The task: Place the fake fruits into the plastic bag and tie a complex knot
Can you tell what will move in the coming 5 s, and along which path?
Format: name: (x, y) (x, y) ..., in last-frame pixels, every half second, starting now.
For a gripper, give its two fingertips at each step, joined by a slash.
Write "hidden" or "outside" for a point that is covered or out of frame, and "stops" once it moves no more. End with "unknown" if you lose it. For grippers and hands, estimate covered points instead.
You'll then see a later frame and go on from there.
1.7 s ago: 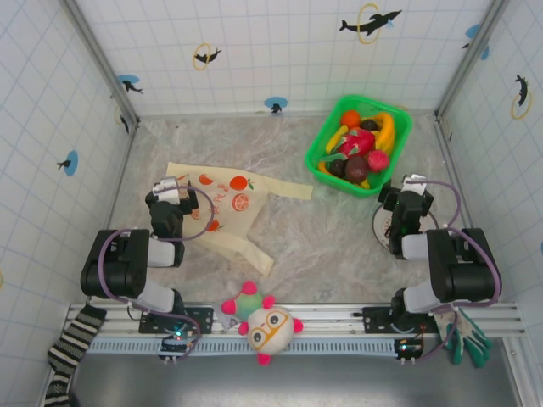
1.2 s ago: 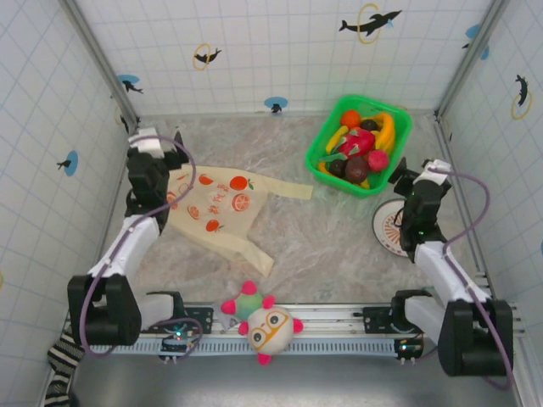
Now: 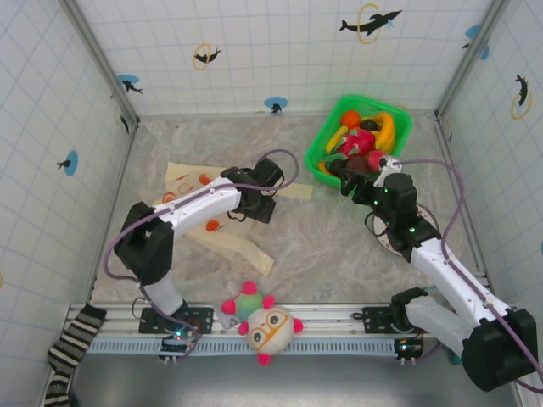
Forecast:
beige plastic bag with fruit print: (223, 206) (229, 203) (235, 200) (242, 201) (246, 203) (245, 204) (244, 206) (244, 207) (246, 202) (251, 195) (253, 193)
robot's left gripper: (245, 208)/(266, 215) (247, 208)/(254, 211) (252, 200)/(252, 200) (260, 180)/(261, 180) (266, 186)/(266, 186) (263, 185)/(264, 185) (258, 189)/(266, 191) (258, 196)/(265, 197) (257, 183)/(257, 183) (233, 163)/(234, 163) (243, 166)/(243, 166)
robot's right gripper: (342, 171)/(368, 178) (344, 174)/(371, 179) (336, 176)/(360, 182) (298, 190)/(316, 195) (275, 187)/(287, 193) (267, 186)/(274, 192) (267, 186)/(267, 187) (268, 187)/(268, 187) (273, 192)/(273, 193) (298, 205)/(298, 205) (306, 198)/(322, 199)

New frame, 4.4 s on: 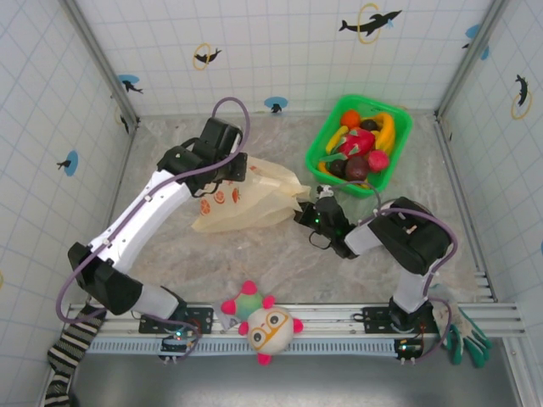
beige plastic bag with fruit print: (250, 196) (253, 193) (253, 193) (253, 195) (254, 198) (256, 200) (259, 203) stops
robot's left gripper: (237, 164)/(237, 165) (241, 167)/(241, 167) (250, 166)/(251, 166) (254, 166)/(254, 166) (254, 166)/(254, 166) (252, 165)/(252, 165) (254, 171)/(254, 171) stops
robot's right gripper: (294, 204)/(295, 204) (302, 196)/(314, 199) (316, 202)/(340, 192) (274, 218)/(284, 188) (268, 256)/(274, 230) (275, 269)/(282, 243) (312, 188)/(331, 177) (354, 155)/(379, 156) (370, 159)/(394, 159) (366, 158)/(388, 157) (367, 161)/(384, 160)

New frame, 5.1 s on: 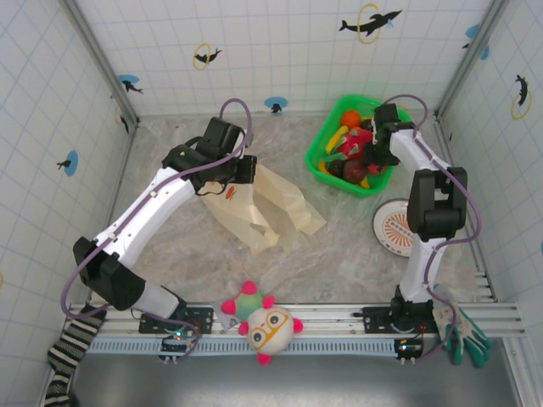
red apple: (377, 164) (383, 153) (342, 181) (303, 204) (275, 209) (268, 196) hidden hidden (255, 197) hidden hidden
robot's right gripper: (367, 161)/(384, 161) (373, 146)/(391, 147) (345, 167)/(362, 164) (290, 207)/(304, 200) (266, 207)/(280, 201) (251, 194)/(266, 189) (247, 191)/(266, 185) (258, 196)/(278, 189) (279, 201)/(300, 194) (291, 197)/(316, 193) (287, 215)/(309, 205)

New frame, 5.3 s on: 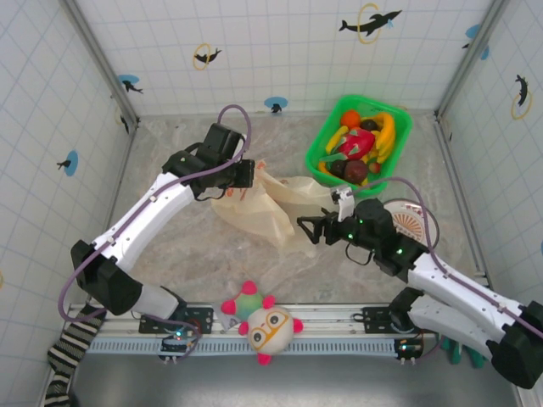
beige plastic bag with fruit print: (270, 206) (273, 205) (275, 205) (279, 204) (289, 202) (293, 201) (292, 200) (288, 198) (284, 198) (279, 196) (272, 199)
robot's left gripper: (250, 175)/(250, 175) (253, 174)/(254, 174) (255, 172)/(255, 172) (257, 173)/(257, 173) (256, 177)/(257, 177) (259, 176)/(259, 176) (261, 172)/(261, 172) (266, 161)/(266, 161) (267, 161)/(268, 161) (262, 147)/(262, 147) (245, 162)/(246, 162)
robot's right gripper: (299, 219)/(321, 209) (288, 221)/(307, 209) (286, 250)/(299, 232) (305, 239)/(325, 227) (312, 210)/(331, 200) (309, 209)/(321, 200) (296, 232)/(303, 223) (290, 248)/(298, 238) (282, 264)/(288, 253) (275, 281)/(281, 269) (277, 255)/(285, 239)

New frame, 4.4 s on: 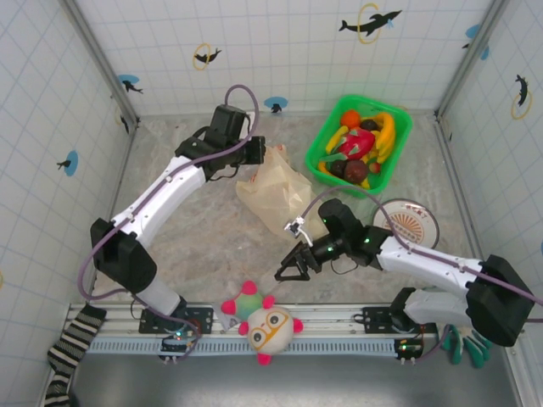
beige plastic bag with fruit print: (281, 195) (274, 198) (266, 202) (259, 207) (259, 208) (257, 210) (256, 207) (257, 205) stops
robot's left gripper: (264, 150)/(265, 150) (251, 156)/(251, 156) (232, 164)/(232, 164) (229, 169)/(229, 169) (230, 174)/(230, 174) (230, 176)/(231, 176) (229, 177)/(229, 177) (231, 176)/(231, 176) (243, 177)/(244, 177) stops
robot's right gripper: (276, 277)/(282, 265) (273, 265)/(280, 249) (302, 217)/(314, 203) (307, 198)/(328, 193) (290, 200)/(311, 198) (268, 197)/(287, 195) (253, 183)/(270, 181) (264, 157)/(281, 155) (277, 204)/(296, 193) (273, 231)/(292, 222) (282, 225)/(283, 224)

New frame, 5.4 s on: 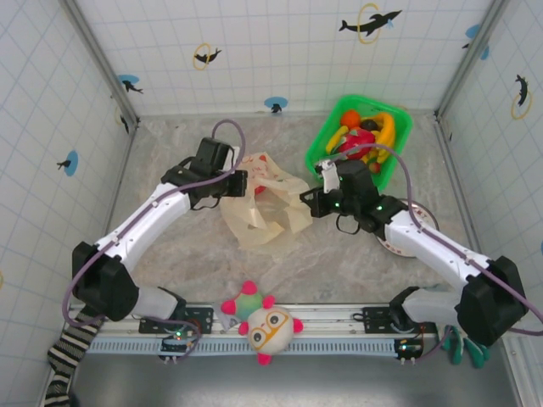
beige plastic bag with fruit print: (264, 204) (264, 206) (262, 205) (266, 205) (263, 197) (269, 195) stops
red apple: (258, 185) hidden hidden (272, 186) hidden hidden hidden hidden hidden hidden hidden
dark maroon fruit: hidden hidden hidden hidden hidden hidden (356, 171) (356, 171) (355, 170) (363, 159) (300, 196)
robot's left gripper: (246, 184)/(246, 184) (249, 188)/(269, 193) (245, 198)/(264, 201) (236, 207)/(236, 207) (239, 206)/(239, 206) (253, 186)/(254, 186) (261, 185)/(261, 185) stops
robot's right gripper: (301, 197)/(301, 197) (297, 197)/(298, 197) (299, 196)/(300, 195) (311, 180)/(311, 180) (287, 148)/(287, 148) (311, 166)/(326, 161) (350, 159)/(373, 160) (345, 172)/(368, 176) (345, 171)/(364, 174) (352, 162)/(373, 164) (293, 201)/(310, 196)

